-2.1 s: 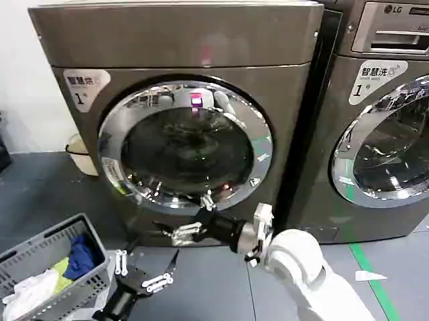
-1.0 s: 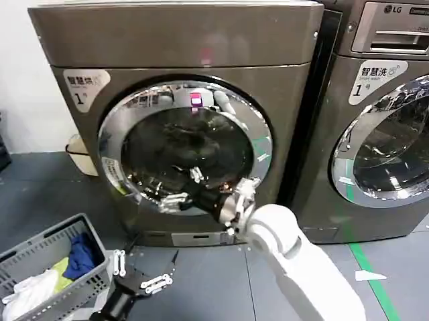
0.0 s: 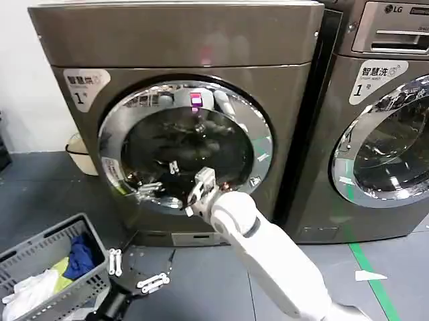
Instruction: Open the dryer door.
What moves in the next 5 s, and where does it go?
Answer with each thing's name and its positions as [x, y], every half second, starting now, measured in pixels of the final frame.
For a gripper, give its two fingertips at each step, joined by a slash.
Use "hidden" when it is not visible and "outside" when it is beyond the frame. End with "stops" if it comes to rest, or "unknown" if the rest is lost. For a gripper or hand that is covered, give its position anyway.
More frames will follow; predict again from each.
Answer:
left gripper: [138, 231]/[176, 249] [137, 231]/[175, 248] [137, 231]/[175, 247] [137, 231]/[175, 247] [137, 231]/[175, 247] [137, 231]/[175, 248] [137, 231]/[175, 248] [136, 232]/[174, 249] [134, 233]/[173, 251] [124, 238]/[165, 252] [112, 243]/[155, 254]
right gripper: [123, 187]/[154, 160] [117, 185]/[148, 163] [112, 184]/[142, 165] [107, 183]/[135, 164] [105, 183]/[133, 165] [107, 185]/[135, 167] [111, 189]/[135, 171] [107, 189]/[132, 170] [104, 189]/[130, 169] [96, 193]/[123, 171] [86, 199]/[116, 174]

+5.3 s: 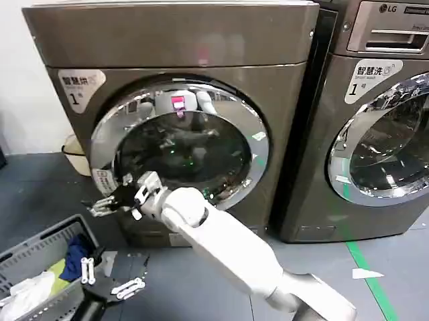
round chrome-rimmed glass dryer door: [180, 152] [173, 159] [166, 165] [167, 172] [172, 179] [176, 186] [180, 192] [184, 196] [187, 200] [198, 212] [215, 221]
left gripper: [105, 246]/[149, 255] [68, 244]/[113, 256] [32, 243]/[76, 257] [10, 235]/[55, 247] [12, 221]/[55, 229] [35, 201]/[73, 213] [65, 185]/[99, 204] [101, 184]/[127, 212] [131, 189]/[151, 225] [157, 192]/[172, 232] [188, 192]/[198, 236]
right gripper: [80, 202]/[111, 175] [73, 217]/[106, 183] [66, 233]/[100, 191] [70, 248]/[103, 202] [85, 266]/[112, 212] [109, 281]/[124, 226] [139, 292]/[145, 240] [180, 287]/[185, 235] [230, 255]/[243, 212] [293, 238]/[317, 205] [358, 227]/[398, 207]

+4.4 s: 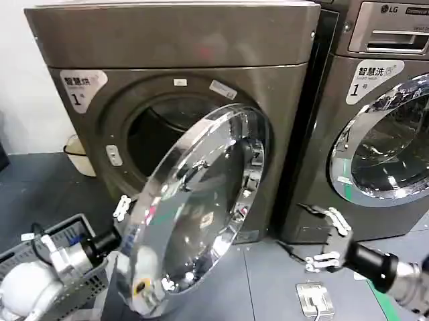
round chrome-rimmed glass dryer door: [194, 210] [211, 220] [228, 226] [281, 231] [325, 228] [341, 221] [357, 215] [358, 200] [357, 195] stops
left gripper: [151, 192]/[166, 231] [182, 193]/[193, 236] [209, 192]/[219, 236] [238, 195]/[251, 233] [255, 191]/[265, 233] [269, 188]/[285, 227] [284, 185]/[304, 221] [292, 181]/[310, 217] [280, 185]/[301, 220] [236, 195]/[248, 226] [168, 210]/[163, 228]
right gripper: [276, 241]/[297, 204] [358, 227]/[398, 207] outside outside outside outside outside outside outside outside outside

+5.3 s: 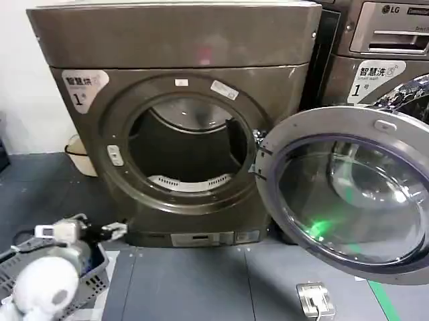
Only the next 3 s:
left gripper: [127, 219]/[113, 230] [96, 214]/[72, 224] [83, 203]/[59, 225] [67, 218]/[40, 243] [60, 226]/[33, 252] [55, 231]/[28, 257] [52, 236]/[24, 262]

